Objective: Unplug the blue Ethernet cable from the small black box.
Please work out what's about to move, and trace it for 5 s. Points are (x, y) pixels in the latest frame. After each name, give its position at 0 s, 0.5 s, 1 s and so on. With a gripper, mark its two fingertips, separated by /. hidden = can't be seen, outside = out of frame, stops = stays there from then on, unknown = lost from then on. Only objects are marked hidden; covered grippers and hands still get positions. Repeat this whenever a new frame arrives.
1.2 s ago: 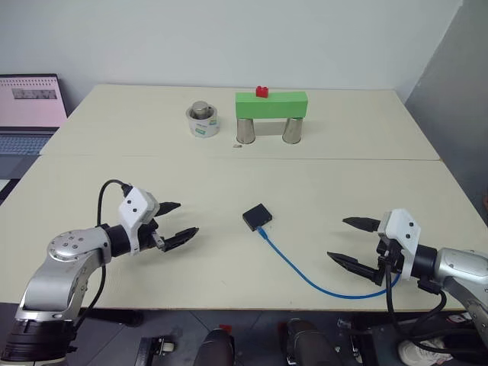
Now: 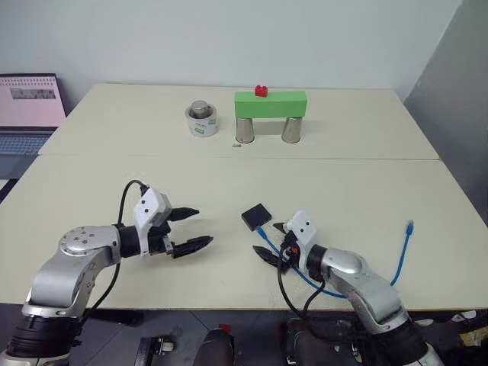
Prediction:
small black box: (257, 217) (250, 216) (242, 215) (235, 215) (236, 215) (242, 215) (250, 221) (251, 224) (248, 226) (238, 233) (237, 224)
blue Ethernet cable: (341, 268) (343, 258) (346, 245) (348, 236) (349, 236) (352, 238) (356, 242) (356, 243) (358, 245) (372, 245) (396, 228)
left gripper: (200, 211)/(213, 238) (212, 213)/(223, 236) (226, 214)/(234, 233) (238, 216)/(243, 229) (241, 216)/(242, 222) (247, 217)/(248, 223) (254, 223)/(254, 229) (255, 226)/(254, 233) (252, 228)/(251, 234) (242, 231)/(239, 241) (241, 223)/(239, 231)
right gripper: (272, 225)/(252, 246) (269, 221)/(257, 235) (264, 217)/(260, 226) (261, 213)/(261, 219) (263, 213)/(264, 224) (268, 215)/(267, 235) (267, 219)/(264, 237) (266, 225)/(265, 234) (269, 228)/(267, 233) (292, 220)/(290, 224) (332, 175)/(327, 181)

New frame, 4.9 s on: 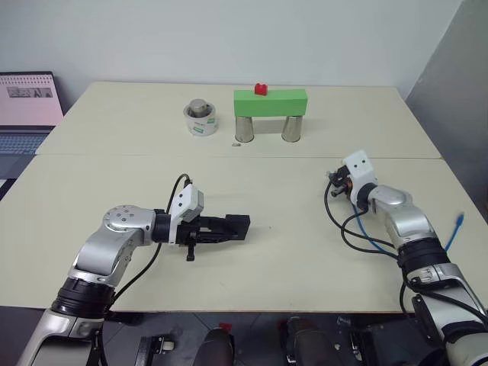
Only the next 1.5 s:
small black box: (237, 226) (220, 206) (200, 184) (189, 176)
left gripper: (241, 226)/(239, 233) (223, 205)/(224, 211) (200, 181)/(206, 186) (185, 175)/(201, 181)
right gripper: (332, 175)/(329, 177) (313, 180)/(306, 192) (289, 186)/(279, 205) (279, 188)/(269, 210)

